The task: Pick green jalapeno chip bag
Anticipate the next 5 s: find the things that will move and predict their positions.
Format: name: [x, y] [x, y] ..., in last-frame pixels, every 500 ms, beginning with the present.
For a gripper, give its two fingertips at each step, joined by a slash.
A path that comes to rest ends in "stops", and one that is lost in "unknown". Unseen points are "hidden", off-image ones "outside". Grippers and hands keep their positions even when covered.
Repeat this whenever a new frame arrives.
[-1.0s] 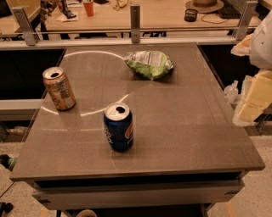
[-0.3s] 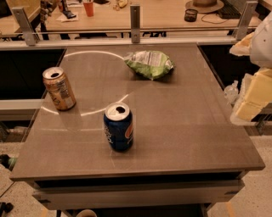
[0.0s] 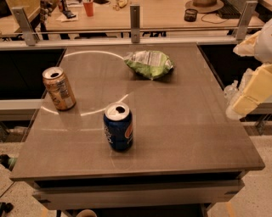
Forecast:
robot gripper with yellow fingers: [231, 115]/[235, 50] [217, 102]/[232, 45] [201, 92]/[224, 40] [185, 84]/[214, 40] [177, 79]/[206, 42] [171, 76]/[199, 43] [166, 75]/[193, 44] [161, 74]/[187, 45] [152, 72]/[177, 44] [148, 73]/[170, 47] [145, 75]/[164, 50]

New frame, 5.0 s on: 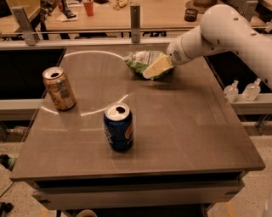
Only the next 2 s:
green jalapeno chip bag: [150, 64] [147, 63] [145, 62] [146, 56] [150, 43]
robot gripper with yellow fingers: [145, 75]/[164, 50] [144, 74]/[155, 52] [144, 68]/[150, 54] [148, 54]/[150, 47] [153, 38]/[153, 33]

